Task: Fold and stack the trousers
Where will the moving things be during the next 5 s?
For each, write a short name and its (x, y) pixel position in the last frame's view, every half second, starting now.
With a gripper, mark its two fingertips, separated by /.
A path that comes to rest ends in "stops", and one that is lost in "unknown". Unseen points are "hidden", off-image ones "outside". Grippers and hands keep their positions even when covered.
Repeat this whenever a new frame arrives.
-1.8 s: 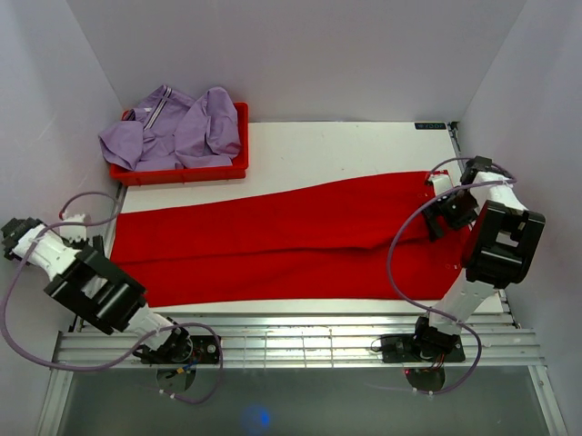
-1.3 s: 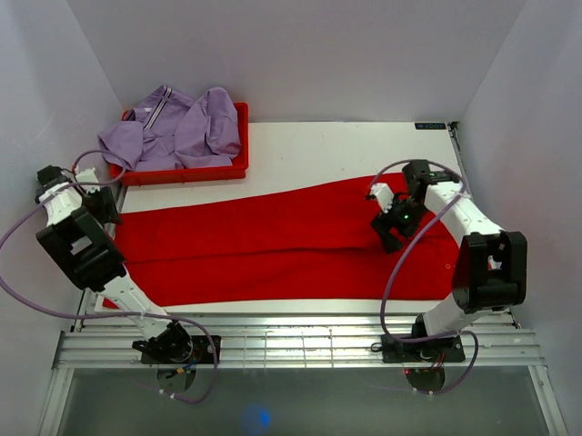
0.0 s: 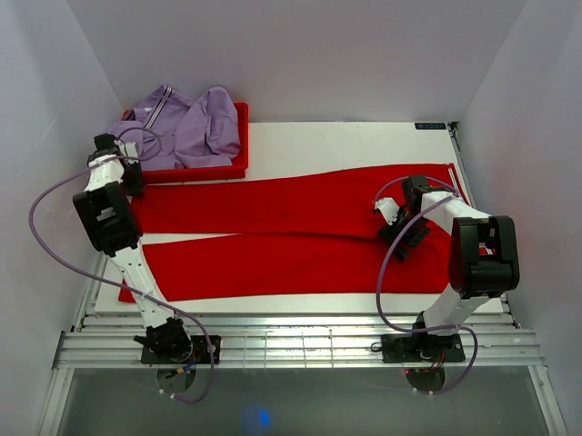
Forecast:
red trousers: (300, 234) (299, 236) (297, 238) (295, 239) (295, 239) (295, 239) (295, 241) (297, 256) (298, 261) stops
robot's left gripper: (142, 196)/(142, 196) (146, 201)/(163, 199) (168, 265)/(182, 267) (161, 276)/(176, 278) (153, 274)/(167, 275) (136, 196)/(148, 196) (163, 212)/(171, 211) (161, 235)/(172, 235) (128, 176)/(148, 180) (121, 186)/(137, 187) (128, 196)/(142, 201)
robot's right gripper: (400, 260)/(413, 246) (390, 264)/(401, 248) (369, 273)/(379, 257) (404, 237)/(415, 230) (416, 241)/(427, 235) (420, 173)/(431, 167) (410, 195)/(417, 191) (421, 217)/(429, 210) (434, 185)/(447, 168) (428, 202)/(431, 196) (429, 200)/(429, 200)

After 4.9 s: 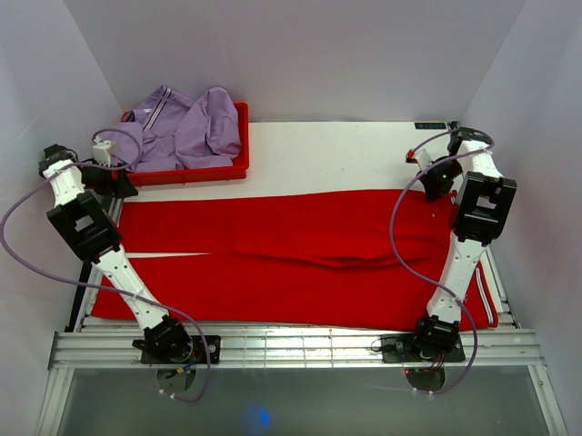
red trousers: (298, 261) (298, 261) (298, 261) (299, 263) (299, 262) (300, 257) (293, 266) (295, 276) (296, 273) (294, 244) (295, 243)
robot's left gripper: (122, 189)/(138, 193) (129, 198)/(140, 205) (132, 203)/(140, 210) (132, 204)/(141, 213) (138, 211)/(138, 211) (131, 202)/(131, 202) (98, 214)/(98, 214) (115, 296)/(115, 296) (130, 277)/(130, 277) (116, 219)/(116, 219) (100, 210)/(100, 210)
robot's right gripper: (429, 200)/(429, 200) (429, 200)/(429, 200) (429, 200)/(429, 200) (429, 200)/(429, 200) (428, 199)/(429, 199) (439, 182)/(440, 181) (456, 202)/(456, 201) (450, 289)/(451, 288) (447, 279)/(447, 278) (452, 223)/(452, 222) (457, 242)/(457, 242)

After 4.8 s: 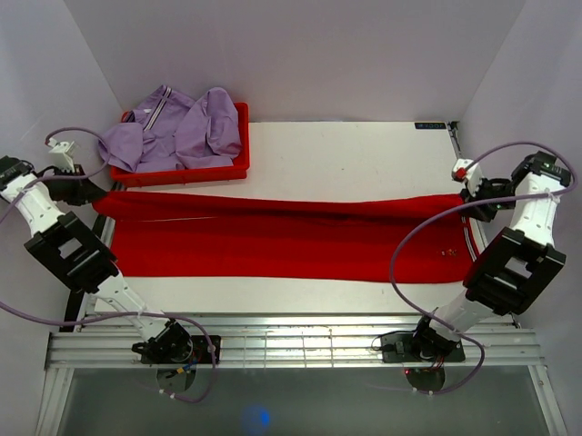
red trousers: (293, 239) (300, 251) stops
robot's left gripper: (104, 194)/(104, 194) (117, 265)/(117, 265) (117, 265)/(117, 265) (116, 263)/(116, 263) (110, 254)/(110, 254) (75, 235)/(98, 244) (112, 241)/(125, 242) (116, 245)/(125, 245) (124, 243)/(124, 243) (119, 223)/(119, 223) (113, 229)/(125, 230)
robot's right gripper: (462, 213)/(462, 213) (446, 279)/(446, 278) (454, 266)/(454, 266) (453, 275)/(453, 275) (452, 276)/(453, 275) (456, 276)/(456, 275) stops

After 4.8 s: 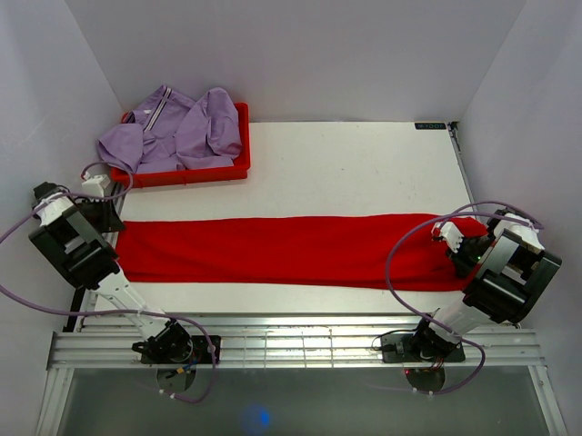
robot's left gripper: (117, 227)/(125, 227) (113, 240)/(123, 248) (125, 258)/(132, 268) (127, 258)/(133, 269) (126, 262)/(131, 272) (127, 261)/(132, 272) (132, 267)/(132, 267) (127, 258)/(127, 258) (121, 270)/(121, 270) (124, 263)/(131, 276) (124, 259)/(128, 269)

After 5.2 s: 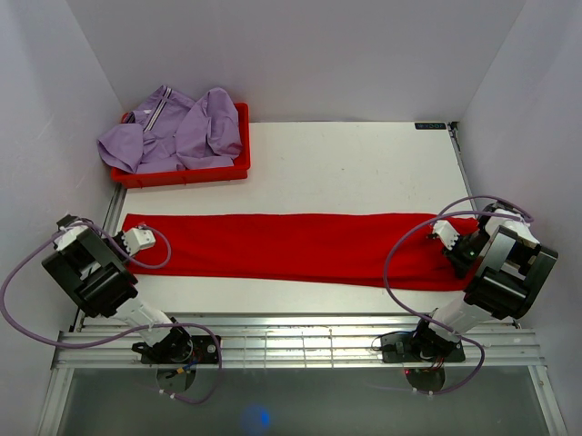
red trousers: (304, 248) (304, 248) (304, 250) (304, 250) (303, 250) (302, 250) (299, 251) (293, 252) (290, 256) (283, 264) (280, 267)
robot's left gripper: (127, 263)/(127, 264) (121, 250)/(121, 250) (126, 266)/(126, 266) (126, 268)/(128, 272) (119, 232)/(134, 253) (172, 248)/(185, 253) (155, 244)/(170, 246) (200, 184)/(216, 205) (240, 152)/(255, 168) (295, 184)/(308, 194) (323, 218)/(337, 227)
robot's right gripper: (460, 277)/(460, 277) (460, 277)/(460, 277) (462, 277)/(462, 277) (459, 287)/(467, 271) (466, 243)/(477, 228) (442, 268)/(450, 260) (434, 272)/(444, 261) (429, 226)/(441, 212) (420, 240)/(422, 237) (415, 255)/(416, 254) (407, 262)/(407, 262)

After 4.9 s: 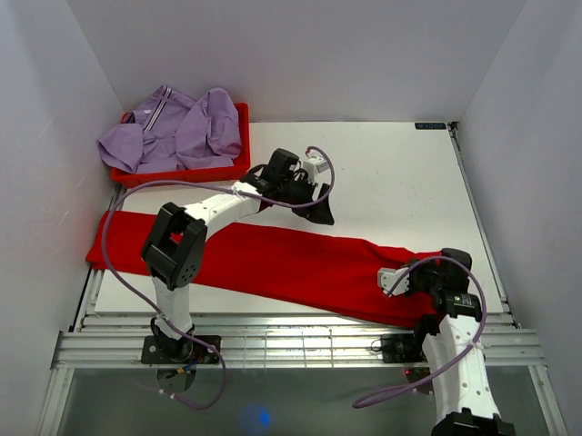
robot's left gripper: (319, 214)/(334, 223) (333, 232)/(349, 238) (334, 254)/(344, 255) (345, 259)/(359, 256) (359, 253)/(361, 252) (357, 223)/(361, 222) (340, 255)/(342, 255) (342, 253)/(342, 253) (339, 256)/(339, 256) (328, 249)/(339, 250) (332, 263)/(346, 260)
robot's right gripper: (409, 260)/(409, 260) (402, 269)/(402, 269) (400, 275)/(400, 274) (398, 280)/(398, 280) (398, 281)/(398, 280) (402, 288)/(398, 259) (406, 258)/(404, 225) (376, 268)/(374, 242) (367, 273)/(367, 265) (366, 269)/(366, 269) (364, 286)/(364, 286)

